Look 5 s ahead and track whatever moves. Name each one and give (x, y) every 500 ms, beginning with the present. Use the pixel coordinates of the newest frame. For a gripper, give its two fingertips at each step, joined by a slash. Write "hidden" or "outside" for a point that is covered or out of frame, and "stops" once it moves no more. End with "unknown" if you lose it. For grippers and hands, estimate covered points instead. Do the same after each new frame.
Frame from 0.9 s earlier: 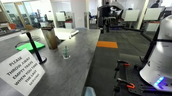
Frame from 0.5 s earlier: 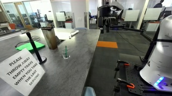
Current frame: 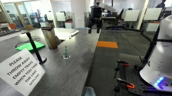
green pen: (66, 51) (66, 51) (66, 51) (66, 51) (66, 51) (66, 51) (66, 51) (66, 52) (65, 52) (65, 52) (63, 49)
gripper: (97, 33)/(90, 33) (77, 38)/(68, 38) (71, 42)/(62, 42) (68, 46)/(62, 46) (67, 48)/(62, 48) (66, 50)/(63, 50) (66, 50)/(64, 50) (66, 51)/(64, 51) (66, 52)/(65, 52) (66, 52)/(65, 52) (64, 48)/(63, 48)

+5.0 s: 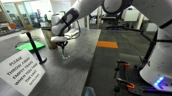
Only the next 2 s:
green pen: (63, 49) (69, 43) (78, 43) (80, 49) (81, 52)
gripper: (64, 48)/(63, 48) (70, 43)/(69, 44) (78, 43)/(77, 43) (81, 50)/(80, 50) (80, 48)/(76, 49)

